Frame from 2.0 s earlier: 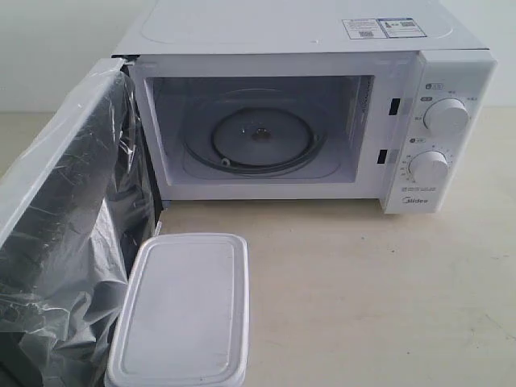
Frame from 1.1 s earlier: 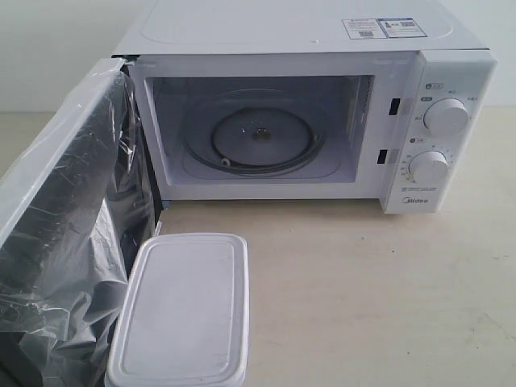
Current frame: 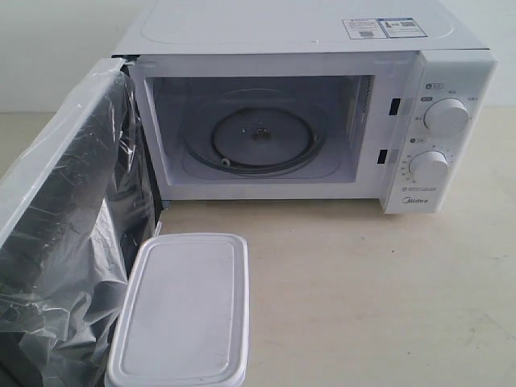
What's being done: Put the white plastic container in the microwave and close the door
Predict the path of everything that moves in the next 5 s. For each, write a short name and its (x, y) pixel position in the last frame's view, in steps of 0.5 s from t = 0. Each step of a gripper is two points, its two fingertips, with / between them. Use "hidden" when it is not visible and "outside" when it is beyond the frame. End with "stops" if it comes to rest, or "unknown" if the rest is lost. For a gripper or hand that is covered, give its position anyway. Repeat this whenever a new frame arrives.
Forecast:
robot's right gripper: outside outside (403, 42)/(403, 42) (307, 163)/(307, 163) (317, 212)/(317, 212) (305, 257)/(305, 257) (269, 295)/(283, 310) (242, 294)/(257, 310) (243, 296)/(258, 313) (228, 291)/(245, 308) (225, 302)/(243, 315)

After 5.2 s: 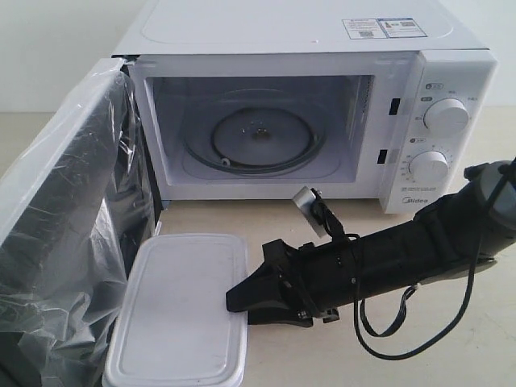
white plastic container: (181, 313) (177, 312) (193, 301) (208, 290) (221, 275) (243, 250) (290, 213) (322, 210) (327, 211) (325, 195) (323, 179)
robot's right gripper: (225, 301)/(242, 314) (231, 304)/(234, 306) (237, 297)/(239, 298) (274, 276)/(276, 278) (280, 257)/(281, 259) (307, 254)/(309, 256) (347, 209)/(349, 211) (372, 199)/(374, 202) (413, 201)/(415, 203) (394, 187)/(396, 190) (385, 196)/(387, 199)

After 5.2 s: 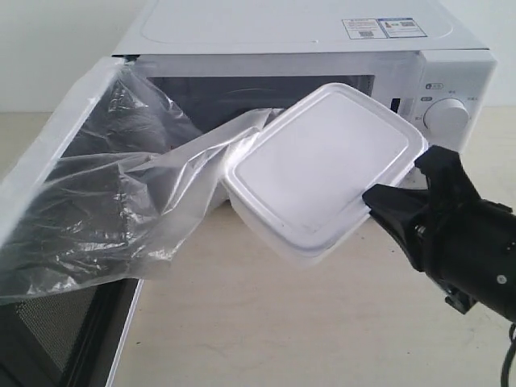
white plastic container: (322, 173) (298, 164) (273, 158) (258, 135) (269, 130) (273, 126) (279, 132) (276, 129) stops
robot's right gripper: (370, 194)/(371, 198) (337, 203)/(337, 206) (295, 187)/(296, 190) (273, 162)/(274, 165) (278, 150)/(278, 153) (284, 141)/(284, 144) (283, 159)/(284, 162) (278, 143)/(278, 146) (277, 141)/(278, 144) (277, 143)/(277, 146) (275, 128)/(281, 155)

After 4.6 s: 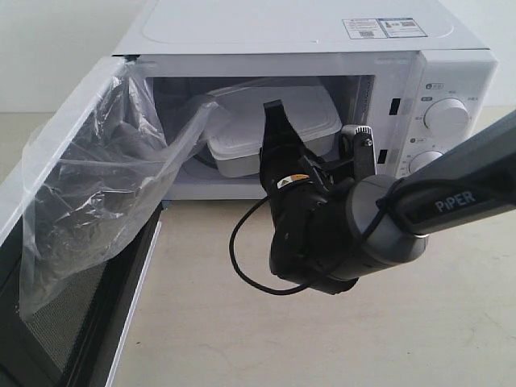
robot's right gripper: (277, 143)/(277, 146) (275, 127)/(282, 155) (276, 148)/(287, 174) (268, 182)/(270, 182) (267, 163)/(267, 163) (247, 164)/(247, 164) (249, 141)/(249, 141) (247, 150)/(247, 150) (304, 199)/(304, 199) (322, 193)/(322, 193) (356, 205)/(356, 205)

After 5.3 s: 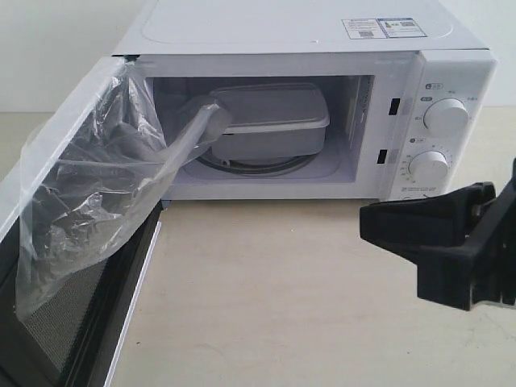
white microwave door: (73, 235) (72, 235) (71, 234) (69, 234) (69, 234) (69, 234) (84, 236) (126, 236) (194, 227) (249, 205) (261, 183)
robot's left gripper: outside outside outside outside outside outside outside/(2, 257) (63, 276)/(65, 277) (187, 263)/(189, 264) (261, 180)/(264, 180) (222, 155)/(225, 156)
robot's right gripper: (360, 217)/(361, 217) (370, 259)/(370, 259) (368, 229)/(368, 229) (363, 160)/(363, 160) (365, 180)/(365, 180) (416, 139)/(416, 139) (420, 133)/(420, 133) (423, 114)/(423, 114) (423, 112)/(423, 112) (424, 108)/(424, 108) (417, 122)/(417, 122)

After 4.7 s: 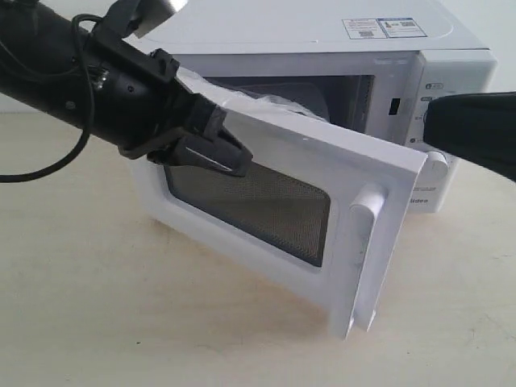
white microwave door: (263, 195) (260, 175) (260, 170) (262, 163) (264, 155) (264, 149) (264, 144) (264, 141) stops
robot's left gripper: (260, 168)/(262, 168) (188, 121)/(191, 122) (62, 49)/(64, 50) (61, 76)/(63, 77) (60, 80)/(62, 81) (60, 81)/(62, 83) (59, 90)/(61, 92) (59, 93)/(61, 95) (59, 93)/(61, 95) outside outside
robot's right gripper: (423, 117)/(423, 117) (359, 125)/(359, 125) (320, 134)/(320, 134) (339, 117)/(339, 117) (348, 103)/(348, 103) (349, 100)/(349, 100) (338, 94)/(338, 94) (324, 95)/(325, 95) (331, 85)/(331, 85) (420, 95)/(420, 95) outside

